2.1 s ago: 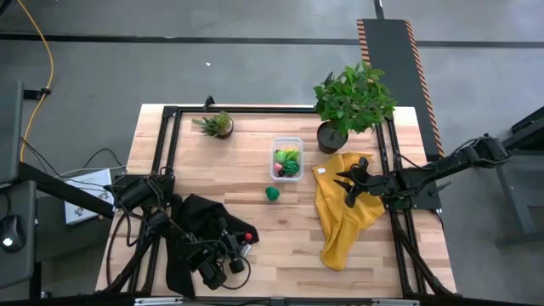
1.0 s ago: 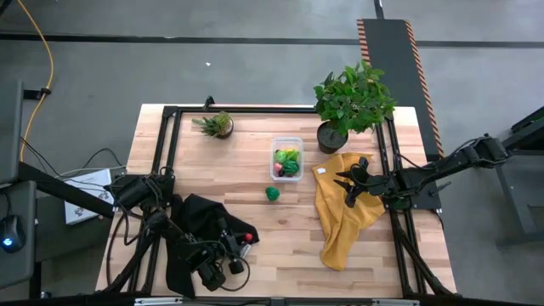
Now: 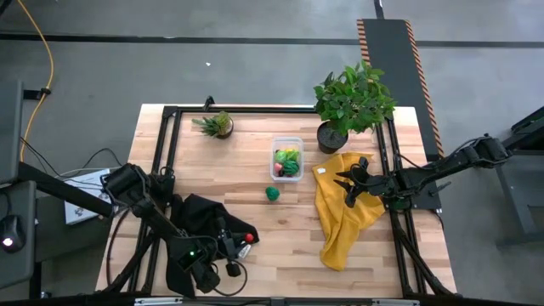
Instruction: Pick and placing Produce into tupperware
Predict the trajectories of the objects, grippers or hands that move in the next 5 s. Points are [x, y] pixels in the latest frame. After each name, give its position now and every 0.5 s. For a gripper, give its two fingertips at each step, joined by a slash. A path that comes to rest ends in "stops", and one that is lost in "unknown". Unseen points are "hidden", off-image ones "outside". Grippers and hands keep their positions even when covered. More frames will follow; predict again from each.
red toy radish: [249, 237] [249, 229] [251, 214] [251, 190] [246, 157] [243, 145] [252, 144] [266, 154] [276, 159] [282, 162] [282, 164]
robot's left gripper: [249, 235]/[251, 241] [249, 229]/[251, 235] [251, 212]/[253, 218] [251, 188]/[253, 194] [246, 154]/[248, 161] [243, 143]/[244, 148] [252, 142]/[253, 147] [270, 150]/[270, 156] [276, 156]/[276, 161] [284, 162]/[283, 166] [283, 161]/[282, 166]

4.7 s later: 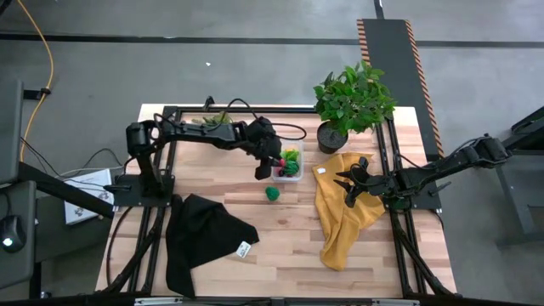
robot's left gripper: [282, 161]/[282, 166] [282, 162]/[282, 167] [283, 162]/[282, 167] [285, 158]/[285, 167] [284, 148]/[283, 157] [273, 137]/[274, 147] [255, 146]/[257, 155] [247, 161]/[250, 170] [243, 174]/[244, 183] [241, 178]/[242, 186] [241, 178]/[242, 186]
robot's right gripper: [333, 179]/[335, 174] [333, 179]/[335, 174] [333, 179]/[335, 174] [333, 179]/[335, 174] [333, 179]/[335, 174] [333, 179]/[335, 174] [333, 179]/[335, 174] [333, 179]/[335, 174] [333, 179]/[335, 174] [329, 175]/[331, 173] [331, 167]/[332, 168]

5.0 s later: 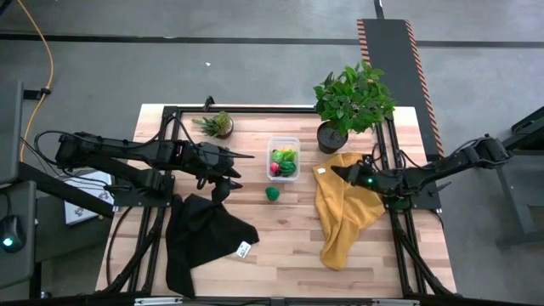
robot's left gripper: [241, 178]/[242, 186] [238, 180]/[239, 189] [231, 180]/[231, 189] [228, 180]/[228, 190] [222, 182]/[221, 191] stops
robot's right gripper: [331, 167]/[332, 168] [325, 176]/[325, 173] [303, 193]/[305, 188] [285, 213]/[289, 202] [276, 214]/[285, 206] [274, 215]/[286, 206] [282, 217]/[295, 211] [278, 218]/[291, 214] [279, 220]/[292, 217] [275, 216]/[288, 214] [274, 217]/[287, 211]

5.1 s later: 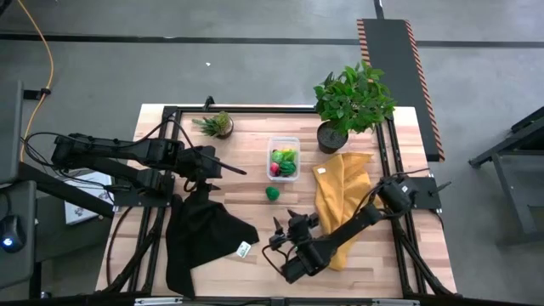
robot's right gripper: [275, 217]/[287, 210] [274, 215]/[286, 208] [273, 212]/[286, 205] [273, 209]/[285, 202] [271, 207]/[286, 201] [267, 205]/[282, 197] [266, 200]/[282, 194] [267, 200]/[282, 194] [266, 199]/[281, 192] [265, 196]/[280, 190] [265, 194]/[280, 188]

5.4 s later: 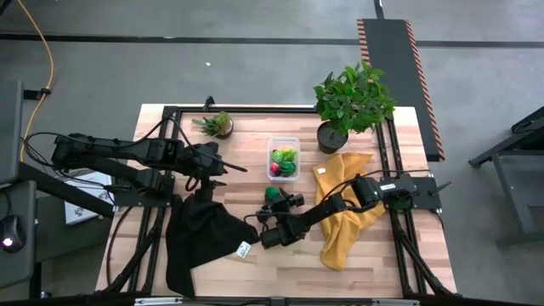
green toy vegetable: [272, 193] [272, 193] [271, 194] [269, 197] [267, 198] [272, 183] [281, 162] [282, 152] hidden hidden hidden
robot's right gripper: [266, 194]/[279, 189] [267, 194]/[278, 190] [265, 197]/[275, 193] [264, 204]/[274, 199] [262, 199]/[272, 194] [265, 185]/[276, 180] [276, 163]/[288, 158] [277, 151]/[289, 148] [277, 154]/[288, 152] [281, 146]/[292, 144] [280, 143]/[292, 143]

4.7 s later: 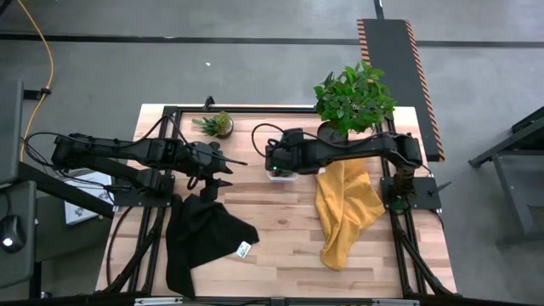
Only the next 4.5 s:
robot's left gripper: [232, 174]/[232, 184] [232, 174]/[231, 184] [232, 174]/[231, 184] [232, 174]/[232, 184] [232, 174]/[232, 184] [232, 174]/[232, 184] [231, 168]/[230, 179] [215, 148]/[215, 160] [187, 129]/[187, 140] [164, 129]/[163, 133]
robot's right gripper: [282, 143]/[293, 142] [279, 147]/[290, 147] [276, 154]/[287, 155] [277, 155]/[287, 155] [276, 157]/[287, 157] [272, 156]/[285, 156] [275, 154]/[289, 154] [285, 158]/[294, 155] [308, 162]/[308, 161] [341, 168]/[341, 168]

